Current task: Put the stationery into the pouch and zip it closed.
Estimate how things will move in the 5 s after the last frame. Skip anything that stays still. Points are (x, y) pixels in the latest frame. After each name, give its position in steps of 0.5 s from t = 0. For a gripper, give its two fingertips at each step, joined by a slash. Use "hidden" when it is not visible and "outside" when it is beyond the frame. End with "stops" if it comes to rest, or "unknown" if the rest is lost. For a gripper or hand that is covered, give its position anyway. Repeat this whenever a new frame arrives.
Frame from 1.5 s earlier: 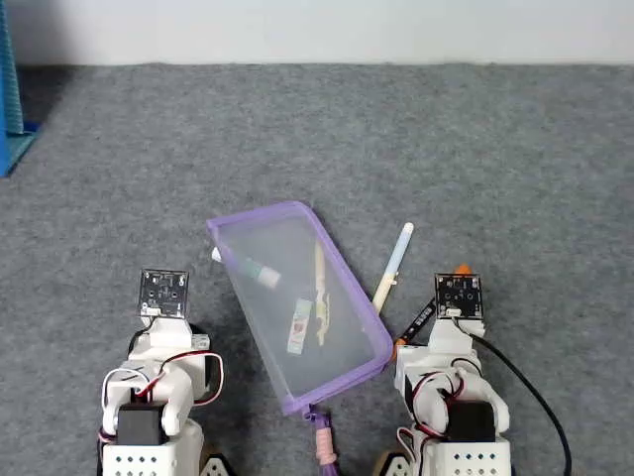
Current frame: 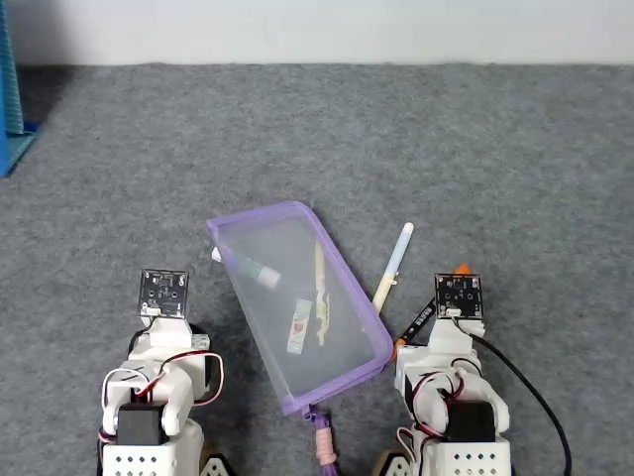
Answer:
purple mesh zipper pouch: (298, 302) (298, 302) (298, 302) (298, 302) (298, 302) (298, 302) (287, 282) (275, 257) stops
right gripper: (428, 349)/(435, 349) (425, 338)/(432, 338) (421, 328)/(429, 327) (401, 332)/(410, 329) (355, 353)/(367, 345) (334, 377)/(351, 362) (321, 361)/(339, 347) (315, 331)/(334, 318) (288, 347)/(307, 331) (287, 359)/(307, 343) (285, 371)/(307, 354)

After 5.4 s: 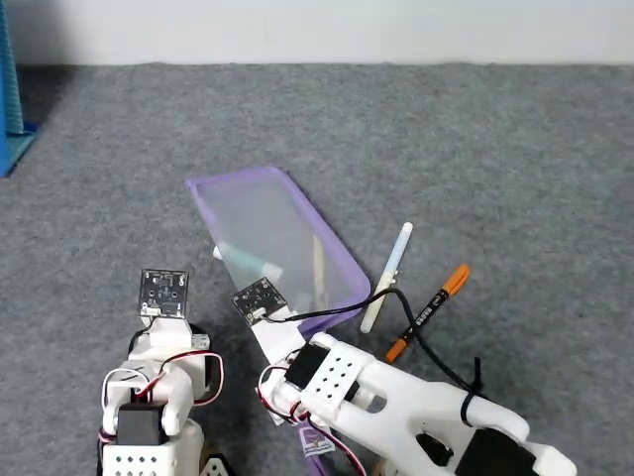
purple mesh zipper pouch: (275, 257) (278, 256) (282, 251) (282, 249) (282, 249) (282, 247) (279, 236) (282, 224) (308, 212) (305, 210) (266, 226)
left gripper: (184, 329)/(190, 329) (184, 329)/(190, 329) (184, 329)/(190, 329) (184, 329)/(190, 329) (184, 329)/(190, 329) (174, 308)/(189, 308) (173, 294)/(227, 298) (193, 289)/(270, 303) (208, 289)/(285, 308) (178, 287)/(255, 294) (128, 281)/(205, 263)
right gripper: (284, 379)/(306, 362) (294, 373)/(303, 366) (307, 358)/(315, 351) (311, 351)/(320, 344) (312, 350)/(321, 343) (309, 344)/(319, 337) (294, 316)/(305, 308) (292, 306)/(306, 295) (293, 311)/(308, 299) (286, 311)/(300, 299) (254, 353)/(263, 343)

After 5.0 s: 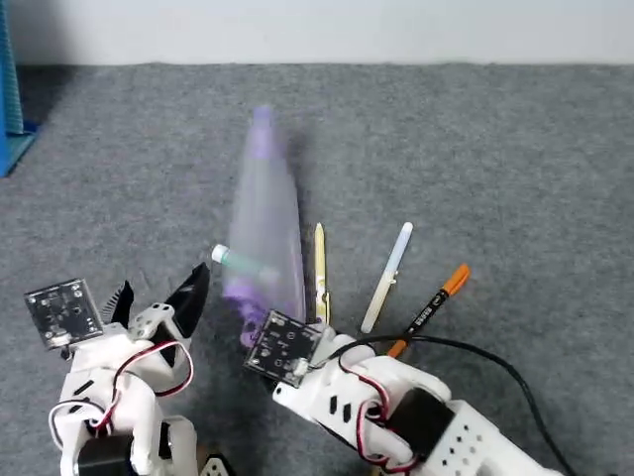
purple mesh zipper pouch: (266, 226) (264, 233) (265, 239) (266, 241) (266, 241) (262, 232) (262, 232) (265, 238) (265, 238) (263, 234) (259, 228)
left gripper: (128, 281)/(205, 263) (149, 293)/(224, 291) (176, 303)/(250, 317) (188, 305)/(260, 323) (203, 308)/(263, 323) (206, 305)/(254, 310) (209, 306)/(254, 311) (220, 309)/(261, 319) (218, 308)/(259, 317) (212, 302)/(252, 307) (206, 295)/(237, 296)
right gripper: (254, 353)/(263, 343) (262, 339)/(272, 329) (269, 328)/(278, 318) (269, 328)/(278, 318) (269, 328)/(278, 318) (269, 328)/(278, 318) (269, 329)/(278, 319) (268, 330)/(277, 320) (269, 330)/(278, 320) (269, 330)/(278, 320) (280, 323)/(289, 314)

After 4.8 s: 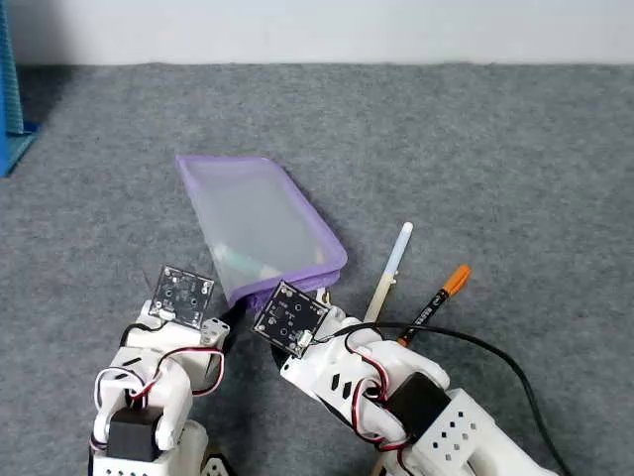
purple mesh zipper pouch: (260, 229) (258, 226) (260, 225) (264, 228) (281, 228) (303, 228) (309, 229) (307, 231) (301, 232) (290, 233) (279, 235)
left gripper: (206, 297)/(246, 298) (206, 291)/(224, 292) (203, 287)/(211, 288) (198, 285)/(205, 286) (196, 282)/(220, 284) (195, 278)/(241, 282) (204, 273)/(259, 279) (211, 264)/(266, 275) (209, 260)/(253, 272) (203, 260)/(231, 269) (197, 261)/(209, 266)
right gripper: (269, 330)/(278, 320) (296, 313)/(306, 305) (322, 302)/(332, 295) (346, 297)/(357, 290) (346, 300)/(358, 291) (339, 305)/(353, 294) (337, 307)/(352, 295) (337, 307)/(352, 295) (338, 307)/(359, 290) (339, 305)/(370, 283) (340, 304)/(382, 275)

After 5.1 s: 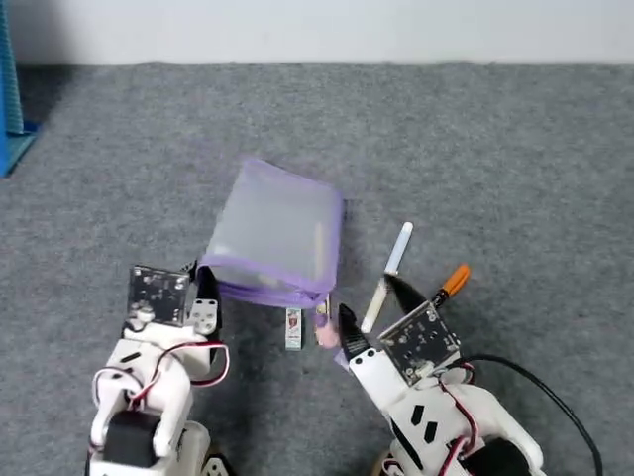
purple mesh zipper pouch: (276, 235) (263, 236) (257, 234) (256, 231) (256, 229) (256, 229) (256, 228) (258, 226) stops
pastel blue and cream pen: (387, 278) (387, 278) (387, 278) (387, 278) (389, 279) (395, 294) (398, 314) (391, 319) (385, 324) (361, 290) (332, 247)
left gripper: (196, 261)/(205, 266) (188, 252)/(195, 255) (184, 246)/(191, 248) (184, 240)/(191, 242) (184, 237)/(191, 239) (184, 237)/(191, 239) (186, 237)/(193, 239) (189, 235)/(196, 237) (192, 234)/(199, 236) stops
right gripper: (341, 303)/(384, 274) (361, 319)/(405, 294) (376, 304)/(417, 286) (386, 269)/(424, 260) (393, 248)/(419, 246) (397, 253)/(408, 253) (396, 261)/(408, 260) (387, 261)/(399, 259) (377, 262)/(390, 258) (354, 243)/(370, 236) (328, 219)/(346, 208)

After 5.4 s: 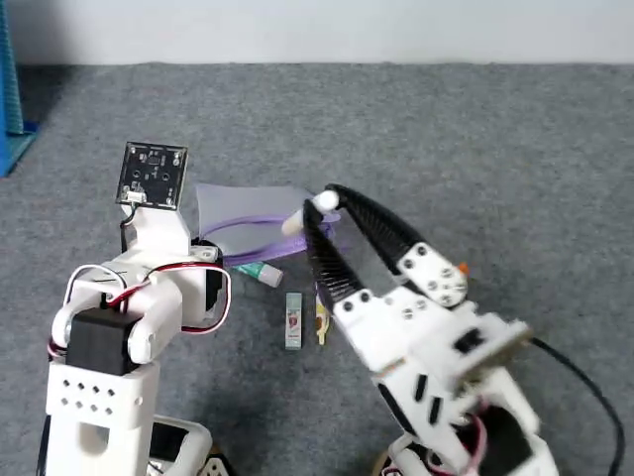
pastel blue and cream pen: (309, 212) (280, 221) (252, 230) stops
orange and black marker: (428, 312) (428, 312) (428, 312) hidden (428, 312) (428, 312) (428, 312) (426, 317) (417, 330) (401, 350) (392, 361)
right gripper: (307, 200)/(328, 186) (291, 224)/(327, 196) (275, 247)/(326, 206) (356, 272)/(415, 260) (417, 279)/(465, 291) (433, 277)/(471, 291) (439, 274)/(468, 286) (438, 275)/(458, 283) (425, 277)/(438, 280) (399, 279)/(414, 279) (383, 282)/(401, 280)

